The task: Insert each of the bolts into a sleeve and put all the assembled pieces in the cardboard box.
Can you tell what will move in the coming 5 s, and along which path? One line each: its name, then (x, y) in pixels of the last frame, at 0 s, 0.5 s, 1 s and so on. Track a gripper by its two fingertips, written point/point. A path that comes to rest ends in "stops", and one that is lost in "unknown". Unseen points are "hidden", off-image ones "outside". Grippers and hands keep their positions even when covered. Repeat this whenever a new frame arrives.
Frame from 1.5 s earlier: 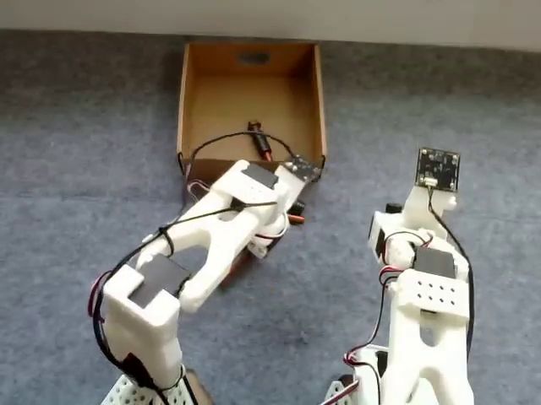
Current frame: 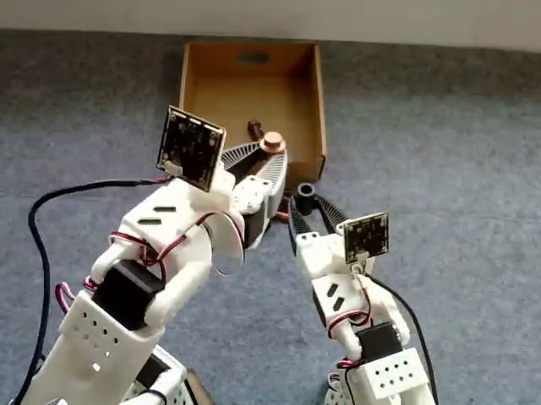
copper bolt: (270, 160) (284, 155) (298, 151) (306, 149) (305, 151) (305, 153) (304, 157) (304, 160) (307, 166) (302, 183) (304, 193)
left gripper: (263, 147)/(281, 151) (278, 140)/(296, 145) (292, 133)/(311, 139) (301, 130)/(319, 136) (300, 133)/(318, 138) (299, 136)/(317, 141) (298, 140)/(317, 145) (298, 145)/(317, 149) (302, 152)/(320, 157) (296, 173)/(314, 178) (289, 181)/(314, 190)

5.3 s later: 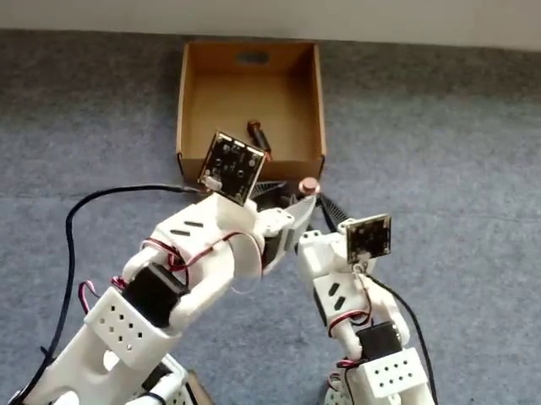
copper bolt: (307, 197) (320, 194) (330, 136) (317, 119) (304, 101) hidden hidden hidden hidden (306, 141) (306, 141)
black sleeve: (308, 201) (320, 197) (330, 141) hidden hidden hidden hidden hidden hidden (306, 139) (306, 139)
left gripper: (286, 184)/(316, 195) (176, 172)/(201, 172) (145, 218)/(165, 218) (145, 221)/(164, 221) stops
right gripper: (298, 200)/(320, 197) (308, 196)/(331, 193) (315, 139)/(342, 137) (307, 122)/(329, 120) (299, 105)/(316, 103) (293, 116)/(309, 114) (293, 119)/(309, 117) (292, 129)/(312, 126) (292, 141)/(316, 137) (297, 103)/(322, 100) (348, 116)/(369, 117)

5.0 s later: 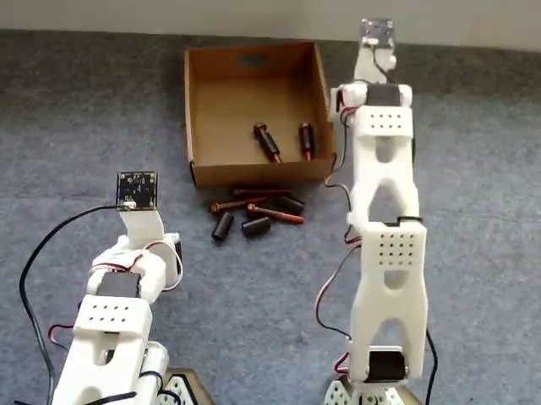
bolt with black sleeve: (267, 143) (268, 144) (260, 146) (248, 149) (241, 151) stops
right gripper: (348, 116)/(369, 117) (345, 124)/(365, 124) (338, 123)/(359, 123) (348, 113)/(370, 113) (357, 102)/(379, 101) (327, 139)/(349, 132) (291, 197)/(311, 186) (282, 212)/(301, 201) (282, 211)/(300, 200) (280, 213)/(296, 198) (278, 218)/(293, 203)

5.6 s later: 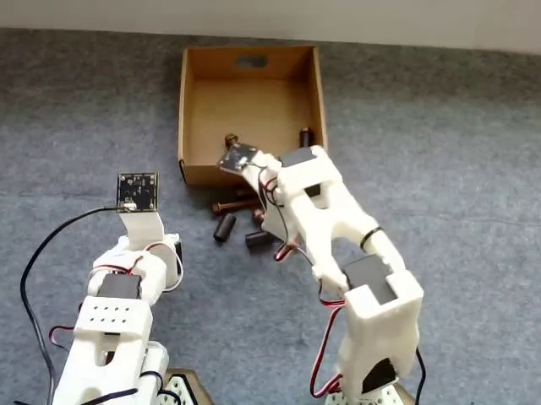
black sleeve: hidden hidden hidden hidden hidden hidden hidden (343, 229) (365, 237) stops
black sleeve: (260, 239) (261, 251) stops
left gripper: (145, 225)/(163, 225) (145, 225)/(163, 225) (145, 225)/(163, 225) (145, 225)/(163, 225) (145, 225)/(163, 225) (145, 220)/(164, 220) (147, 210)/(167, 210) (198, 213)/(221, 216) (241, 221)/(265, 220) (249, 226)/(270, 222) (259, 224)/(277, 221)
right gripper: (276, 224)/(289, 208) (276, 219)/(289, 202) (279, 219)/(292, 202) (300, 222)/(313, 213) (314, 243)/(327, 235) (322, 248)/(337, 240) (328, 236)/(344, 230) (335, 231)/(352, 228) (357, 238)/(374, 237) stops

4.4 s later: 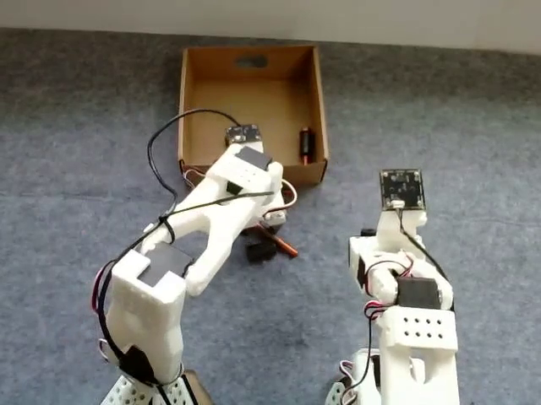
copper bolt: (273, 237) (277, 237) (281, 235) (280, 234) (280, 234) (284, 236) (285, 235) (285, 231) (286, 218) (294, 185) (305, 161)
black sleeve: (368, 238) (368, 238) (368, 238) (368, 238) (368, 238) (368, 238) (368, 238) (368, 236) (367, 234) (362, 221) (361, 186)
left gripper: (247, 226)/(268, 223) (258, 224)/(276, 221) (262, 223)/(280, 221) (265, 223)/(282, 222) (272, 224)/(290, 225) (278, 224)/(292, 225) (281, 221)/(292, 222) (282, 216)/(293, 217) (284, 203)/(296, 205) (289, 172)/(307, 176) (299, 148)/(319, 153)
right gripper: (359, 240)/(377, 239) (359, 240)/(377, 239) (359, 240)/(377, 239) (359, 240)/(377, 239) (359, 240)/(377, 239) (359, 240)/(377, 239) (359, 239)/(377, 239) (359, 238)/(378, 238) (357, 235)/(376, 235) (351, 218)/(373, 219) (351, 180)/(373, 181)

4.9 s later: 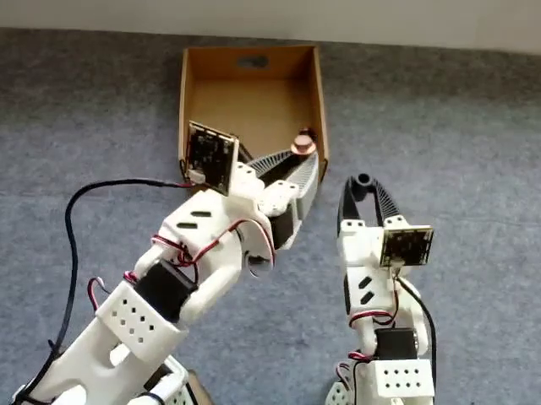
copper bolt: (299, 163) (327, 155) (346, 152) (352, 154) (355, 152) (354, 153) (352, 160) (356, 166) (355, 173) (357, 181) (348, 211)
black sleeve: (362, 186) (358, 185) (356, 185) (356, 185) (356, 186) (355, 186) (353, 186) hidden (356, 185) (356, 186) (348, 215)
left gripper: (293, 150)/(314, 154) (323, 139)/(343, 145) (344, 133)/(364, 141) (350, 134)/(370, 143) (353, 133)/(373, 141) (352, 135)/(372, 141) (348, 144)/(367, 150) (352, 151)/(371, 158) (347, 159)/(387, 180) (329, 147)/(365, 165) (183, 195)/(210, 198)
right gripper: (352, 181)/(374, 181) (348, 179)/(370, 179) (346, 178)/(368, 178) (346, 179)/(368, 179) (346, 180)/(369, 180) (345, 180)/(368, 180) (343, 180)/(366, 180) (346, 181)/(369, 182) (346, 179)/(368, 178) (345, 179)/(368, 178) (337, 208)/(361, 208)

